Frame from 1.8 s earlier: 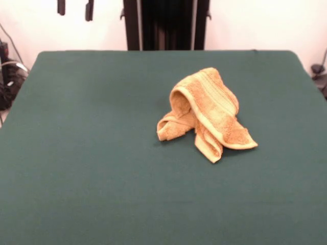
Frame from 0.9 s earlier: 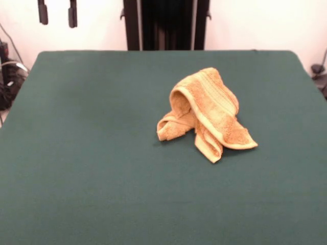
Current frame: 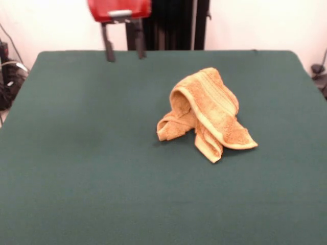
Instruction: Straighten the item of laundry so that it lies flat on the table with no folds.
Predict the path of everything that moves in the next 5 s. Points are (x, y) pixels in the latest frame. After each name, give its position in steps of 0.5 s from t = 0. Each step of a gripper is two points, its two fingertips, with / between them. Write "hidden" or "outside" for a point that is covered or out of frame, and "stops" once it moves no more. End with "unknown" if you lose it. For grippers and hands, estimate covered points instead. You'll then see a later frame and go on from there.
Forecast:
gripper: (136, 55)/(114, 58) (202, 63)/(179, 68) (224, 74)/(200, 78) (211, 116)/(190, 118) (196, 131)/(174, 133) (179, 130)/(155, 134) (200, 131)/(176, 136) (249, 131)/(227, 138) (265, 130)/(246, 137) (256, 136)/(238, 142) (255, 140)/(237, 145)

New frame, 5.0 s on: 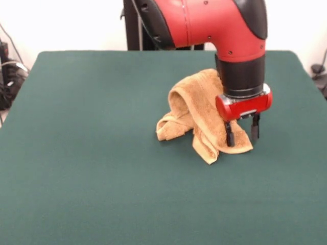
orange towel: (204, 115) (204, 115) (204, 116) (203, 116) (201, 116) (197, 116) (186, 112) (166, 105) (154, 101) (150, 98) (123, 94)
gripper: (255, 140)/(237, 145) (255, 142)/(236, 147) (254, 143)/(236, 147) (254, 144)/(235, 148) (235, 148)/(235, 148) (234, 148)/(234, 148) (194, 149)/(194, 149) (144, 121)/(144, 121) (121, 97)/(120, 97) (133, 83)/(133, 83) (125, 62)/(125, 62)

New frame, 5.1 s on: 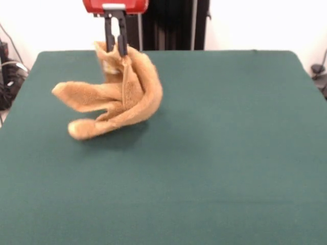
orange towel: (117, 93) (107, 113) (109, 116) (119, 113) (143, 119) (153, 126) (146, 130) (134, 127) (131, 124) (133, 124) (136, 124)
gripper: (123, 59)/(123, 59) (116, 43)/(115, 43) (123, 37)/(123, 37) (139, 33)/(138, 33) (196, 45)/(195, 45) (233, 76)/(233, 76) (192, 89)/(192, 89) (141, 72)/(141, 72) (132, 67)/(132, 67) (134, 70)/(134, 69) (145, 68)/(144, 67)

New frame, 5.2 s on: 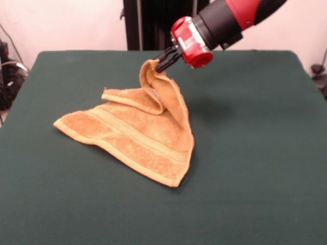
orange towel: (139, 125) (145, 127) (146, 128) (148, 128) (151, 125) (154, 123) (157, 123) stops
gripper: (156, 67)/(156, 67) (177, 79)/(177, 79) (186, 97)/(186, 96) (195, 102)/(195, 102) (208, 99)/(208, 99) (222, 91)/(222, 91) (230, 97)/(230, 96) (230, 105)/(224, 98) (230, 107)/(218, 96) (226, 91)/(212, 81) (176, 72)/(162, 61)

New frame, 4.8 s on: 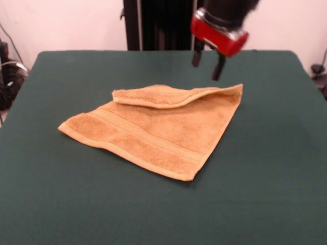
gripper: (213, 79)/(198, 68) (151, 79)/(138, 68) (141, 103)/(127, 93) (159, 106)/(144, 97) (156, 99)/(141, 90) (140, 103)/(126, 94) (135, 110)/(121, 101) (133, 109)/(126, 103) (129, 106)/(129, 106) (129, 105)/(129, 105) (128, 89)/(128, 89)

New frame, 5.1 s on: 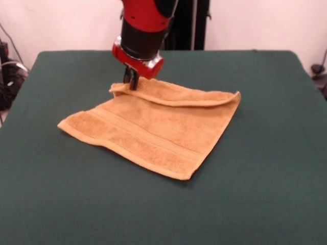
orange towel: (155, 122) (158, 120) (157, 118) (161, 112) (162, 108) (163, 106) (163, 106) (163, 106) (166, 102) stops
gripper: (130, 87)/(130, 87) (137, 89)/(137, 89) (138, 87)/(138, 87) (152, 69)/(152, 69) (159, 59)/(159, 59) (162, 67)/(162, 67) (159, 68)/(148, 58) (159, 68)/(148, 58) (152, 51)/(140, 40) (113, 28)/(102, 18) (91, 40)/(79, 34)

